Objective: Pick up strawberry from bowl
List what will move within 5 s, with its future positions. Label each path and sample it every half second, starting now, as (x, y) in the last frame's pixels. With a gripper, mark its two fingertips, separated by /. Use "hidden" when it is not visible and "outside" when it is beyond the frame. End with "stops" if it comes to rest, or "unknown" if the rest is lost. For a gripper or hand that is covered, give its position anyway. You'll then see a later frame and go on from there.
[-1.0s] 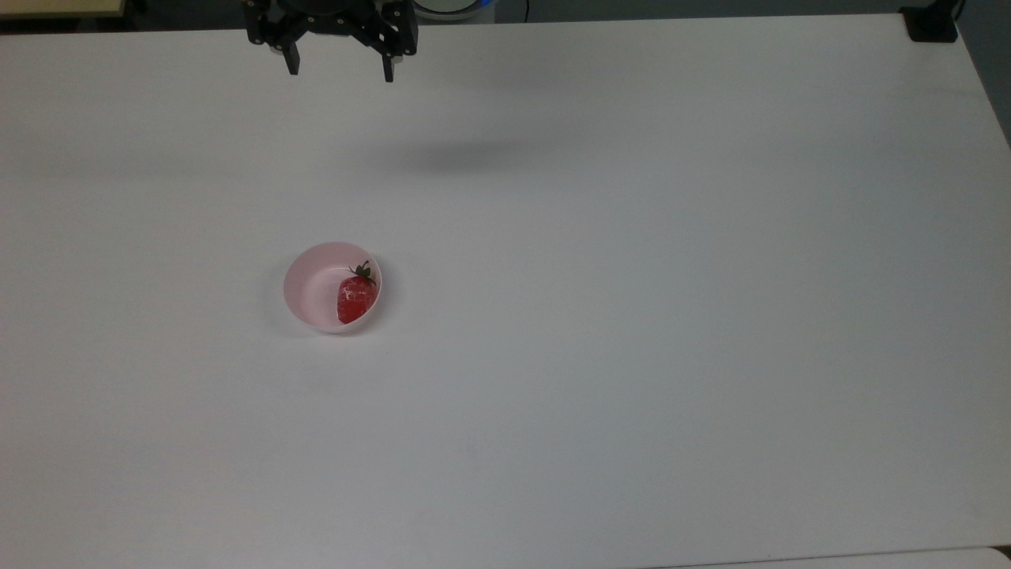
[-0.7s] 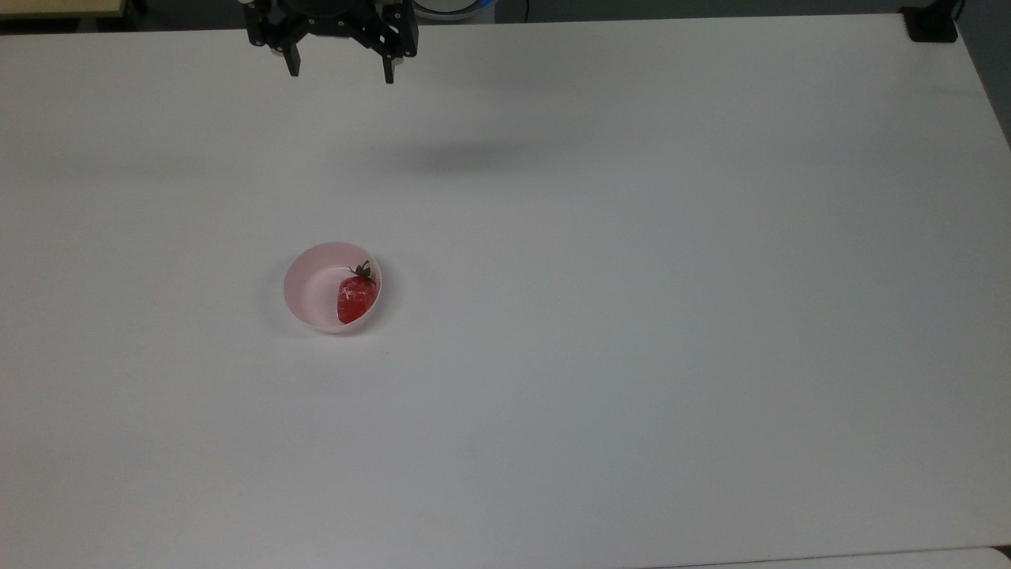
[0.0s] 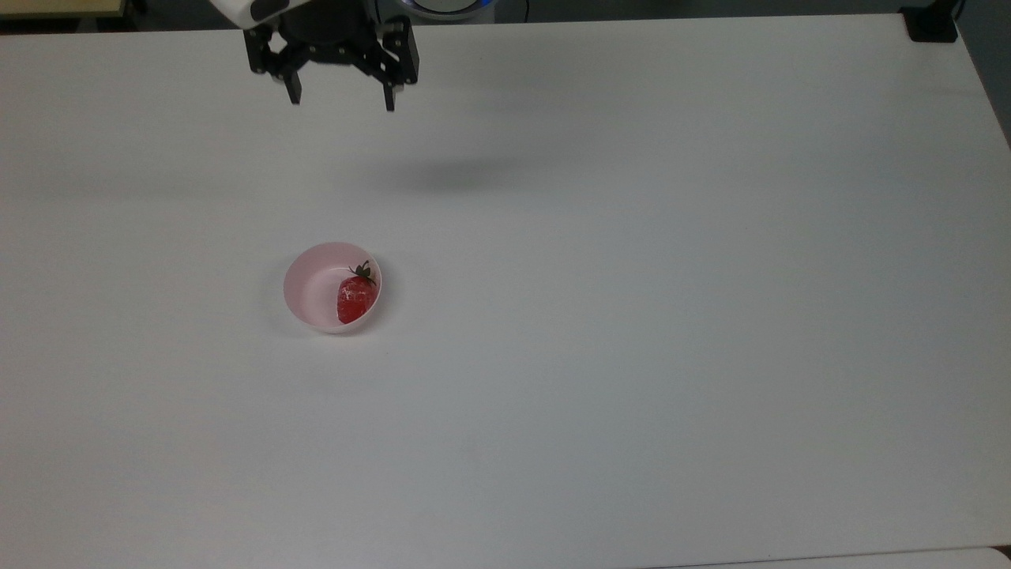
red strawberry: (357, 296) (357, 296) (357, 296) (357, 296) (358, 297) (349, 296) (343, 299) (334, 295) (286, 272) (186, 260) (161, 266)
gripper: (299, 99)/(385, 104) (263, 194)/(341, 207) (290, 251)/(351, 273) (309, 271)/(365, 297) (320, 279)/(373, 302) (331, 284)/(370, 302) (335, 289)/(364, 302) (328, 289)/(358, 302) (287, 269)/(320, 281) (154, 236)/(184, 250) (147, 253)/(193, 274)

